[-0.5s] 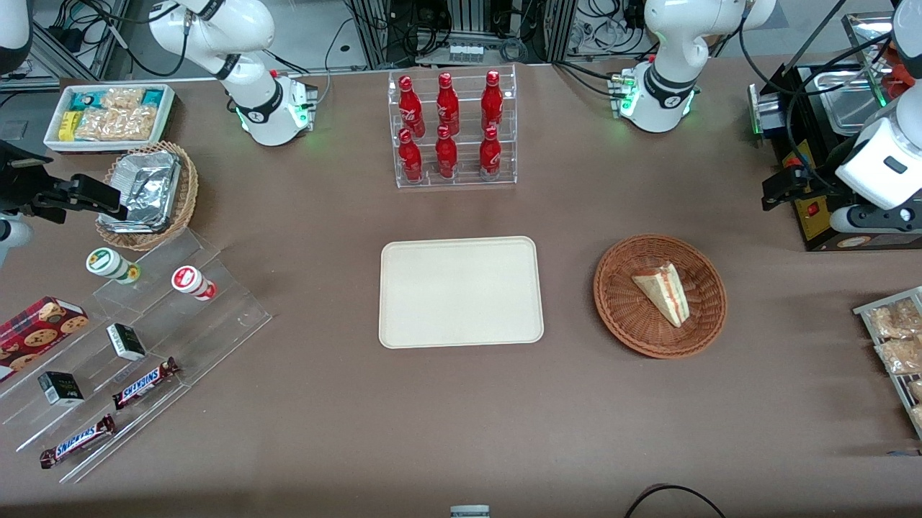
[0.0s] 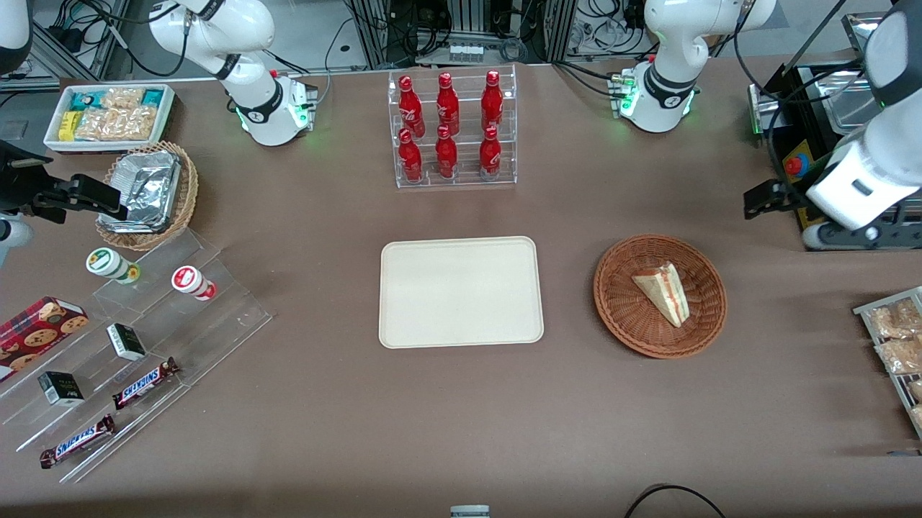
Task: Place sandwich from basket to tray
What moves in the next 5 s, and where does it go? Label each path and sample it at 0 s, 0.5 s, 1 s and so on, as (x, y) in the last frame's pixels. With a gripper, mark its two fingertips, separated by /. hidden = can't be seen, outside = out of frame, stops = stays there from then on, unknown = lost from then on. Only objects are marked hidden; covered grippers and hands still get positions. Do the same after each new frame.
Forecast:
triangular sandwich: (663, 292) (663, 292) (663, 292) (663, 292) (663, 292) (663, 292) (666, 294) (657, 302) (601, 310) (537, 312) (502, 305)
gripper: (749, 214)/(806, 215) (702, 244)/(752, 246) (677, 263)/(723, 262) (667, 279)/(704, 262) (660, 285)/(689, 260) (651, 289)/(678, 264) (657, 285)/(669, 274) (664, 283)/(670, 279) (600, 285)/(607, 282) (535, 290)/(541, 288) (489, 285)/(495, 283)

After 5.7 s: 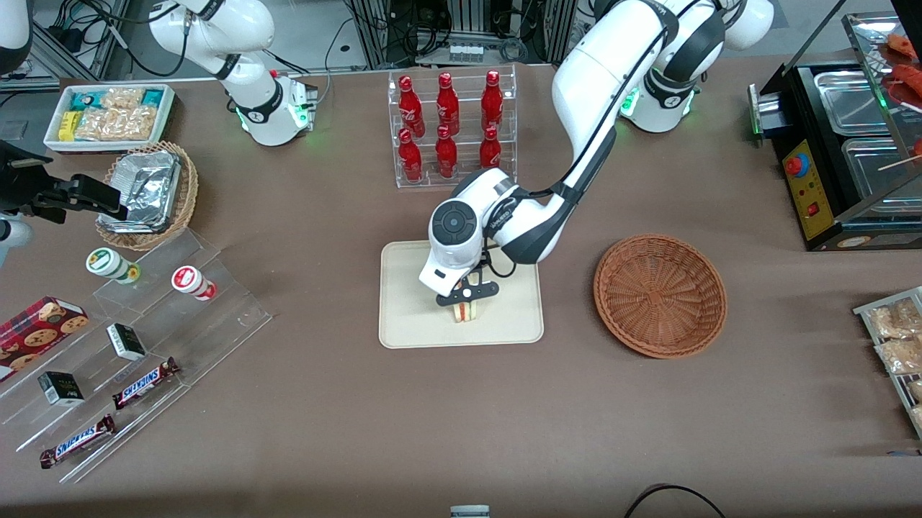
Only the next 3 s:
gripper: (459, 275)/(465, 273) (450, 282)/(468, 277) (457, 287)/(499, 275) (533, 301)/(578, 290) (619, 287)/(666, 285) (690, 248)/(741, 251) (754, 215)/(811, 222)

